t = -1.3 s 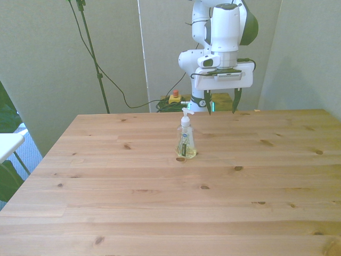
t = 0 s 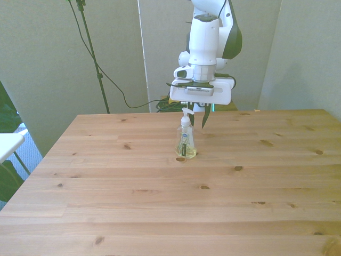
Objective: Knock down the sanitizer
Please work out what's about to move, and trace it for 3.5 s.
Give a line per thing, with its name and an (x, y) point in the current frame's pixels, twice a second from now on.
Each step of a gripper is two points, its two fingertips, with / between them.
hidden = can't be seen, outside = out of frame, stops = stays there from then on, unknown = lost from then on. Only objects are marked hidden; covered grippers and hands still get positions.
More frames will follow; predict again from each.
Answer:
clear sanitizer pump bottle: (186, 138) (185, 140) (180, 155) (177, 168) (174, 178) stops
robot gripper: (193, 127)/(202, 129) (189, 135)/(194, 135) (183, 144)/(185, 145) (175, 152)/(177, 152) (168, 159)/(170, 159) (164, 161)/(169, 162) (164, 154)/(176, 157) (166, 147)/(183, 151)

